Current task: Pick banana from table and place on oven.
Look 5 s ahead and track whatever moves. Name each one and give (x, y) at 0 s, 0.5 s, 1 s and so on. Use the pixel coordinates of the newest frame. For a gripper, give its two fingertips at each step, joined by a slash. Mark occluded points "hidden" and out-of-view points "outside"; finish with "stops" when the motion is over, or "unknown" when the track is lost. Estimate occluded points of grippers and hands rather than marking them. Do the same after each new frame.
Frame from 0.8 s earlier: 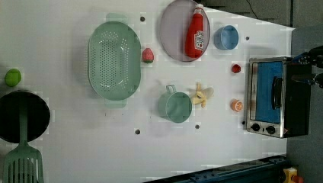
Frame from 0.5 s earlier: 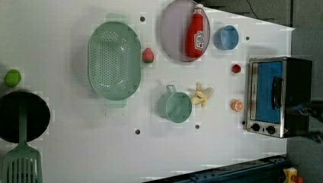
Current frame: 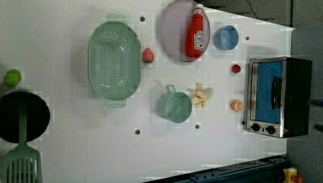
peeled toy banana: (202, 95) (202, 95) (202, 95) (202, 96) (203, 97) (211, 92) (244, 86) (306, 81) hidden (313, 104) (306, 101)
black robot gripper: (311, 102)/(314, 127) (259, 99)/(266, 120) (216, 96)/(227, 113) (204, 96)/(214, 110) (192, 97)/(201, 108) (201, 93)/(209, 101) (234, 88)/(242, 97) (296, 84)/(306, 95) outside (305, 105)/(315, 114) (298, 93)/(311, 105)

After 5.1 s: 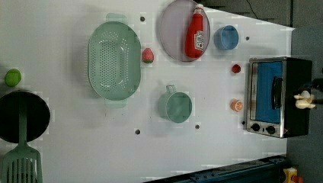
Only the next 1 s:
peeled toy banana: (305, 101) (302, 105) (302, 107)
black robot gripper: (298, 89)/(311, 102) (305, 79)/(317, 98) (311, 79)/(321, 104)

